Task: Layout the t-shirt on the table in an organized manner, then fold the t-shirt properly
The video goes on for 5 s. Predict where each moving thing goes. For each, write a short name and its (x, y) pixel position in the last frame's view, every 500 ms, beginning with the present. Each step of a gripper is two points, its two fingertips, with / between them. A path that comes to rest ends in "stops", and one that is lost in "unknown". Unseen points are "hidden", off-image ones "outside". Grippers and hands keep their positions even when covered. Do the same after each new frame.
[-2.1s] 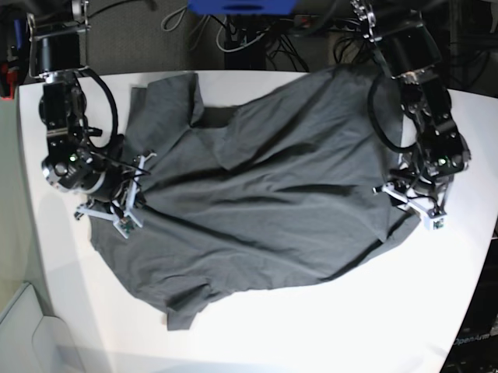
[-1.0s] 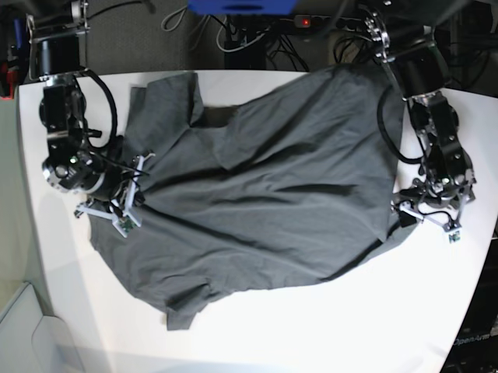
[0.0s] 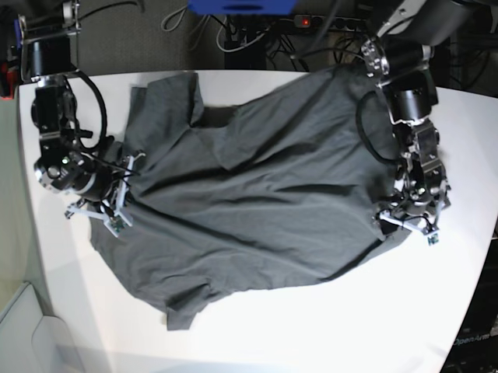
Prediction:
dark grey t-shirt: (251, 190) (252, 192) (254, 194) (255, 196) (255, 196) (255, 196) (255, 196) (255, 196) (253, 197) (248, 200) (242, 203)
robot's left gripper: (419, 217)/(387, 230) (403, 234)/(402, 234) (414, 286)/(412, 287) (404, 299)/(402, 300) (420, 291)/(385, 300) (448, 231)/(407, 242) (477, 175)/(434, 187) (458, 156)/(413, 169) (453, 152)/(408, 166) (454, 150)/(410, 163) (459, 151)/(414, 164)
robot's right gripper: (133, 197)/(133, 198) (133, 198)/(132, 199) (132, 194)/(131, 194) (132, 192)/(131, 193) (133, 194)/(132, 194) (176, 239)/(175, 240) (238, 266)/(237, 267) (225, 262)/(224, 263) (185, 252)/(184, 252) (153, 253)/(151, 253) (141, 254)/(140, 254)

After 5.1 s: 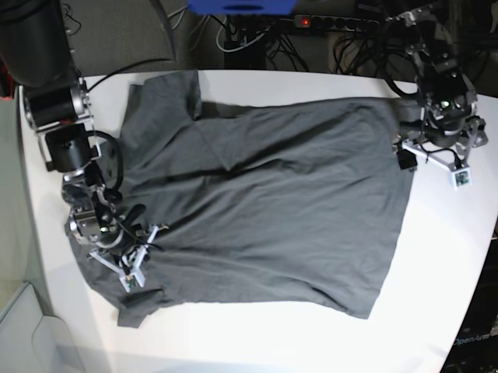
dark grey t-shirt: (241, 204) (241, 205) (240, 206) (242, 204) (243, 204) (243, 204) (248, 202) (255, 200) (256, 199) (249, 197) (244, 193)
robot's left gripper: (456, 153)/(411, 165) (395, 150)/(349, 154) (407, 160)/(363, 163) (418, 165)/(372, 168) (425, 166)/(380, 168) (422, 166)/(379, 169) (405, 166)/(392, 167) (405, 167)/(397, 168) (405, 164)/(398, 165) (403, 165)/(395, 165) (408, 166)/(392, 167)
robot's right gripper: (148, 255)/(147, 255) (152, 270)/(150, 271) (110, 263)/(109, 263) (119, 215)/(118, 215) (153, 142)/(151, 143) (133, 124)/(131, 124) (133, 110)/(131, 110) (154, 95)/(153, 96) (159, 99)/(158, 99) (116, 114)/(114, 114) (84, 101)/(83, 101)

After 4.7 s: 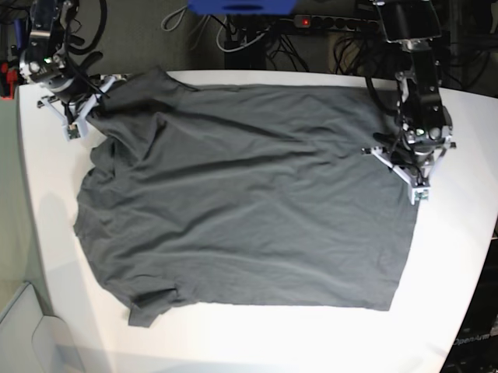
dark grey t-shirt: (244, 195) (244, 192) (244, 191) (246, 191) (252, 190) stops
robot's left gripper: (404, 164)/(396, 165) (417, 166)/(383, 168) (422, 166)/(386, 168) (435, 173)/(399, 174) (439, 178)/(403, 179) (436, 177)/(399, 178) (439, 193)/(402, 195) (406, 204)/(368, 206) (244, 249)/(210, 230) (243, 251)/(211, 236) (243, 248)/(211, 231)
robot's right gripper: (105, 109)/(104, 109) (85, 120)/(84, 121) (150, 204)/(149, 205) (178, 223)/(177, 224) (214, 237)/(213, 237) (166, 244)/(164, 245) (116, 165)/(115, 166) (120, 142)/(119, 142) (124, 146)/(123, 146) (125, 145)/(124, 145) (123, 136)/(122, 136)

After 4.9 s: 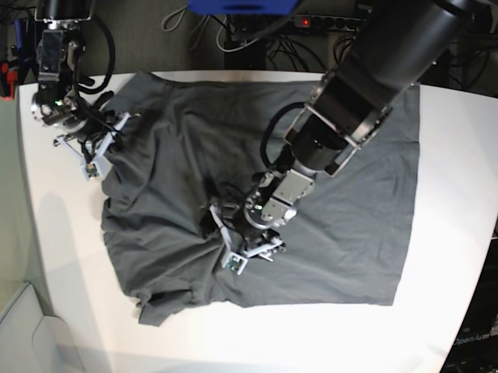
dark grey t-shirt: (254, 190) (252, 190) (251, 189) (251, 189) (251, 189) (251, 189) (251, 189) (251, 189) (259, 188) (266, 185) (267, 184)
robot's left gripper: (242, 248)/(211, 231) (249, 248)/(217, 232) (249, 249)/(218, 232) (250, 249)/(218, 233) (241, 257)/(209, 237) (318, 206)/(281, 186) (396, 141)/(359, 128) (378, 110)/(378, 110) (404, 118)/(404, 118) (416, 110)/(416, 110) (441, 130)/(441, 130)
robot's right gripper: (123, 138)/(122, 139) (102, 121)/(101, 121) (99, 84)/(98, 84) (99, 82)/(98, 82) (98, 95)/(97, 95) (95, 110)/(94, 111) (98, 126)/(97, 126) (98, 126)/(97, 126) (86, 157)/(85, 157) (122, 228)/(121, 228) (157, 253)/(156, 253)

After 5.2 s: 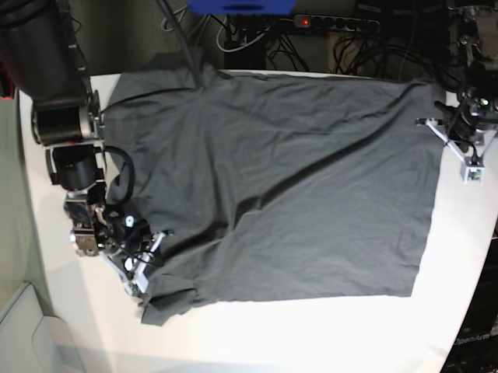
robot's left gripper: (450, 140)/(450, 140) (461, 176)/(460, 176) (421, 207)/(420, 207) (382, 246)/(382, 246) (371, 246)/(371, 246) (397, 243)/(397, 243) (399, 243)/(399, 243) (375, 282)/(374, 282) (269, 244)/(269, 244) (212, 225)/(211, 225) (218, 227)/(218, 227)
robot's right gripper: (159, 247)/(158, 248) (129, 249)/(128, 249) (117, 272)/(116, 272) (120, 258)/(119, 258) (107, 219)/(106, 220) (106, 197)/(105, 197) (114, 180)/(113, 181) (123, 152)/(121, 152) (126, 142)/(125, 143) (122, 148)/(121, 149) (125, 143)/(124, 143)

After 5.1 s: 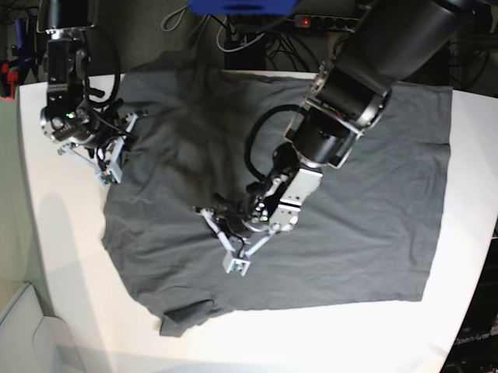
robot's left gripper: (221, 227)/(220, 227) (238, 231)/(238, 231) (238, 232)/(238, 232) (231, 239)/(231, 239) (251, 201)/(251, 200) (330, 158)/(329, 158) (345, 157)/(344, 157) (344, 156)/(344, 156) (390, 219)/(390, 219) (387, 235)/(387, 235) (388, 237)/(388, 237)
robot's right gripper: (125, 142)/(124, 142) (101, 127)/(100, 128) (109, 120)/(108, 121) (125, 120)/(123, 120) (111, 194)/(110, 195) (134, 214)/(133, 214) (136, 207)/(135, 207) (114, 209)/(113, 209) (108, 232)/(107, 232) (174, 248)/(173, 248) (179, 229)/(178, 229)

